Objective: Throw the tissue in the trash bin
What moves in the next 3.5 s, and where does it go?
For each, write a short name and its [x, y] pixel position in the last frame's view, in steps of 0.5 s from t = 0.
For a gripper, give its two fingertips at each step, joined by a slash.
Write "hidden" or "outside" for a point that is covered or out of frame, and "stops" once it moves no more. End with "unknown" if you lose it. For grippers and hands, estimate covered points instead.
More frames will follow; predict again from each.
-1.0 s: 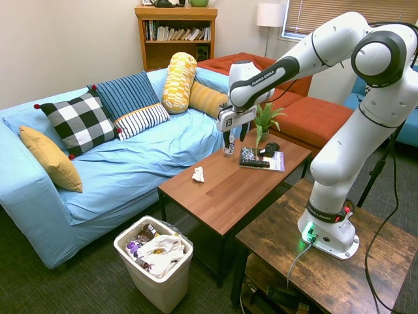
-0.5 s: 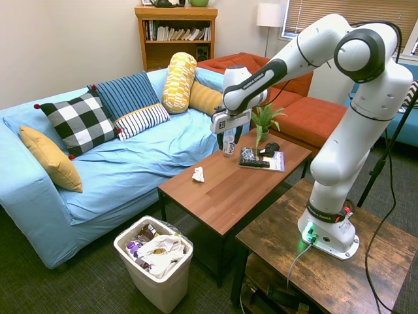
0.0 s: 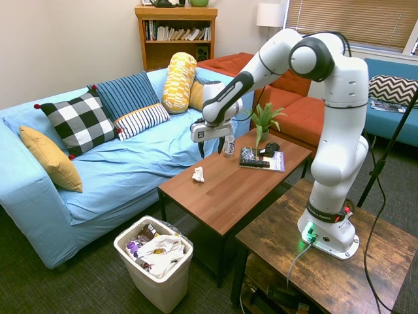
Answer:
crumpled white tissue: [199, 175] [199, 175] [199, 175] [199, 175] [198, 173] [191, 173] [172, 194] [162, 211]
robot gripper: [203, 158]/[219, 154] [194, 171]/[210, 167] [192, 176]/[208, 173] [192, 177]/[204, 175] [193, 174]/[200, 173] [188, 174]/[191, 173] [169, 196]/[172, 193] [158, 213]/[161, 210]

